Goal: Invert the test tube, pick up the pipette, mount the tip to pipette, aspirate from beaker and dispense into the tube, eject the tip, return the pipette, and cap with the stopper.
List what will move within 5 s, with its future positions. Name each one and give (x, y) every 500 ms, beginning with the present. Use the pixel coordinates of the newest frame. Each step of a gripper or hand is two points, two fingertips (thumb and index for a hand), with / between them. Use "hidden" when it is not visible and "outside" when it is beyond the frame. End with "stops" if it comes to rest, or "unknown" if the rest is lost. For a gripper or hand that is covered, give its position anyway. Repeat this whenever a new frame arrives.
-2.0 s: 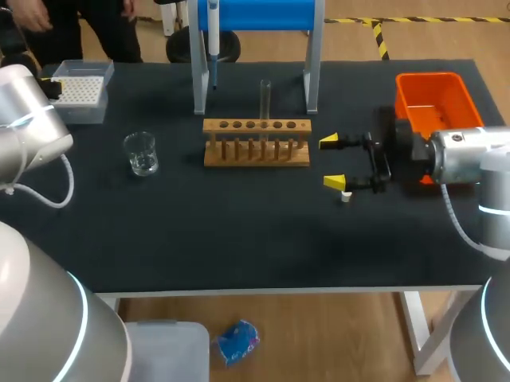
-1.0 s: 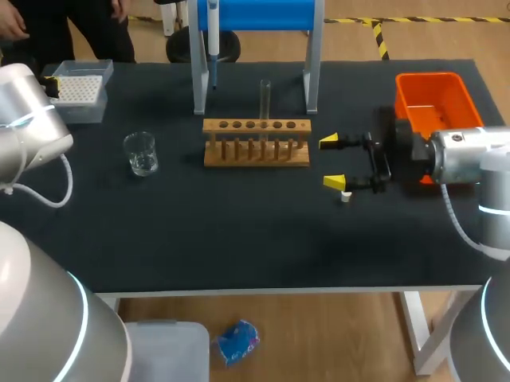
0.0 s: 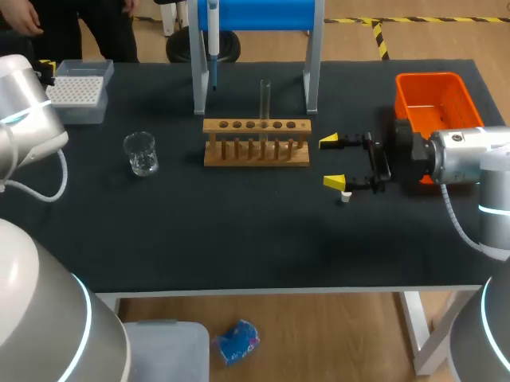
translucent blue pipette tip: hidden (67, 73) (101, 83) (128, 103) (141, 106) (202, 112) (234, 121) (248, 133) (261, 137) (274, 140) (288, 144)
human hand on the left: (39, 25)/(42, 33) (47, 21)/(50, 29) (56, 20)/(58, 28) (64, 23)/(61, 30) (65, 27)/(61, 34) outside outside outside outside outside (54, 34)/(55, 41)
human hand on the right: (124, 10)/(131, 16) (131, 4)/(136, 10) outside outside outside outside outside outside outside outside (135, 3)/(138, 8)
robot's left gripper: (50, 64)/(53, 65) (63, 59)/(65, 60) (103, 69)/(105, 71) (132, 90)/(133, 92) (140, 94)/(141, 96) (208, 97)/(209, 99) (242, 112)/(243, 114) (253, 122)/(254, 125) (279, 137)/(279, 140) (292, 134)/(292, 137) (293, 136)/(293, 138)
robot's right gripper: (321, 179)/(316, 147) (321, 179)/(316, 147) (321, 179)/(316, 147) (321, 179)/(316, 147) (321, 179)/(316, 147) (321, 179)/(316, 147) (321, 179)/(316, 147) (319, 180)/(315, 148) (294, 172)/(288, 141) (277, 170)/(270, 138) (273, 162)/(269, 141)

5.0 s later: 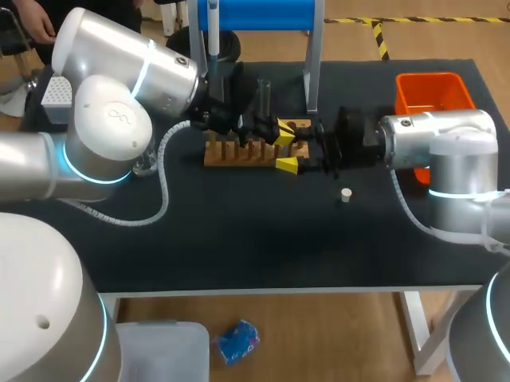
translucent blue pipette tip: (288, 144) (286, 146) (286, 148) (286, 149) (291, 160) (303, 174) (315, 176) (341, 182) (354, 185) stops
human hand on the left: (54, 34)/(55, 41) (54, 34)/(56, 41) (55, 34)/(55, 42) (54, 33)/(53, 42) (49, 19)/(49, 29) (53, 21)/(53, 31) (55, 22)/(54, 32) (58, 27)/(60, 36) (61, 33)/(65, 40) stops
human hand on the right: (135, 3)/(138, 8) (135, 3)/(138, 8) (135, 3)/(138, 8) (135, 3)/(139, 8) (137, 3)/(139, 9) (139, 2)/(143, 7) (140, 2)/(143, 7) (141, 3)/(144, 8) (142, 5)/(146, 10) (143, 6)/(147, 13) (144, 7)/(148, 15)
robot's left gripper: (293, 136)/(293, 138) (292, 137)/(292, 139) (290, 138)/(291, 141) (288, 126)/(291, 138) (271, 97)/(281, 129) (252, 94)/(263, 124) (239, 68)/(255, 97) (210, 45)/(234, 68) (209, 45)/(239, 66) (189, 31)/(224, 45) (194, 24)/(230, 34)
robot's right gripper: (273, 162)/(269, 141) (274, 160)/(271, 144) (275, 155)/(274, 150) (274, 154)/(273, 152) (281, 164)/(280, 162) (293, 176)/(293, 174) (300, 179)/(300, 177) (335, 189)/(334, 187) (345, 189)/(344, 187) stops

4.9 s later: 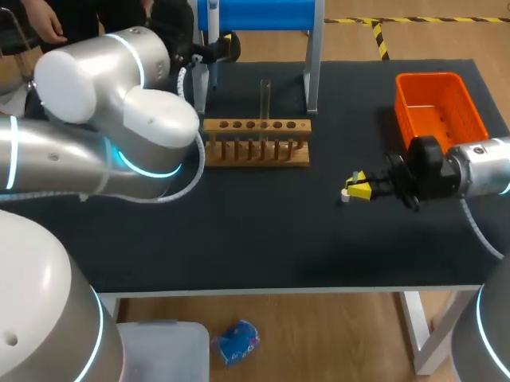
robot's left gripper: (192, 25)/(228, 36) (199, 18)/(234, 27) (203, 17)/(238, 25) (202, 17)/(238, 25) (205, 18)/(237, 24) (206, 17)/(232, 22) (204, 16)/(230, 19) (203, 14)/(226, 17) (201, 15)/(224, 17) (206, 16)/(215, 17) (207, 14)/(217, 15)

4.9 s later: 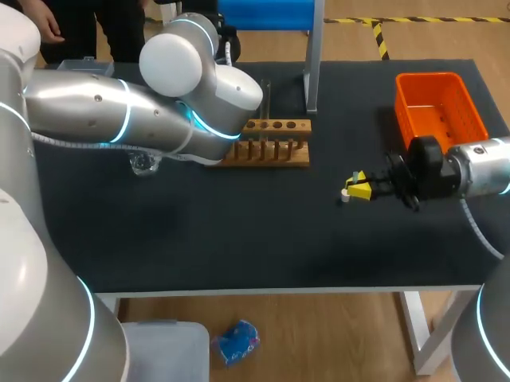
white and blue pipette: hidden hidden hidden hidden hidden (221, 34) (240, 45) (242, 48) (256, 54) (276, 59) (284, 59)
human hand on the left: (60, 33)/(64, 40) (60, 33)/(65, 40) (61, 34)/(65, 41) (61, 35)/(65, 41) (60, 33)/(62, 40) (53, 30)/(51, 39) (26, 29)/(24, 39) outside outside outside outside
robot's left gripper: (206, 15)/(216, 16) (206, 4)/(216, 5) outside outside outside/(217, 1) (220, 10)/(230, 14) (244, 22)/(251, 28) (249, 27)/(254, 33) (263, 30)/(266, 37) (285, 39)/(289, 47) (294, 32)/(298, 40)

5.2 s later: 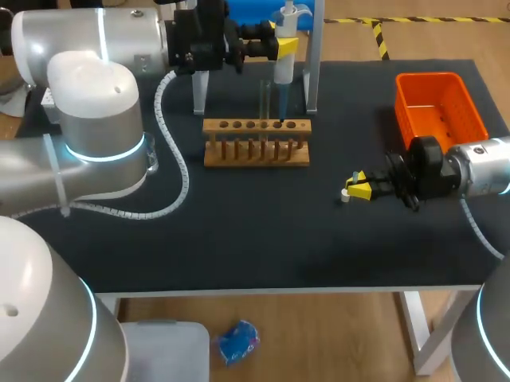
translucent blue pipette tip: (354, 185) (338, 177) (308, 166) (308, 165) (302, 158) (288, 150) (283, 141) (282, 136) stops
robot's right gripper: (345, 189)/(344, 187) (330, 180)/(329, 178) (300, 169)/(299, 167) (299, 168)/(298, 166) (293, 161)/(292, 159) (277, 154)/(276, 151) (273, 144)/(272, 142) (273, 139)/(272, 136) stops

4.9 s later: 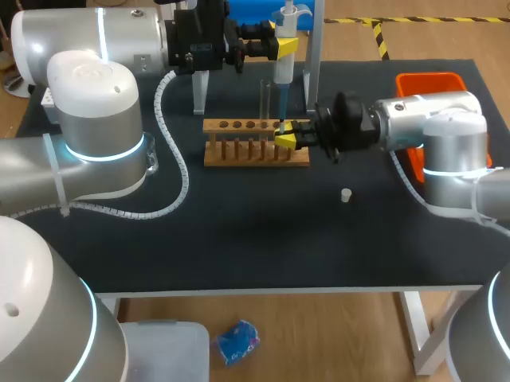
robot's right gripper: (272, 139)/(271, 137) (269, 134)/(268, 132) (270, 135)/(269, 132) (271, 136)/(271, 134) (270, 135)/(270, 133) (271, 134)/(270, 132) (270, 131)/(269, 129) (271, 132)/(270, 130) (271, 131)/(270, 129) (275, 141)/(269, 125) (292, 162)/(282, 134)

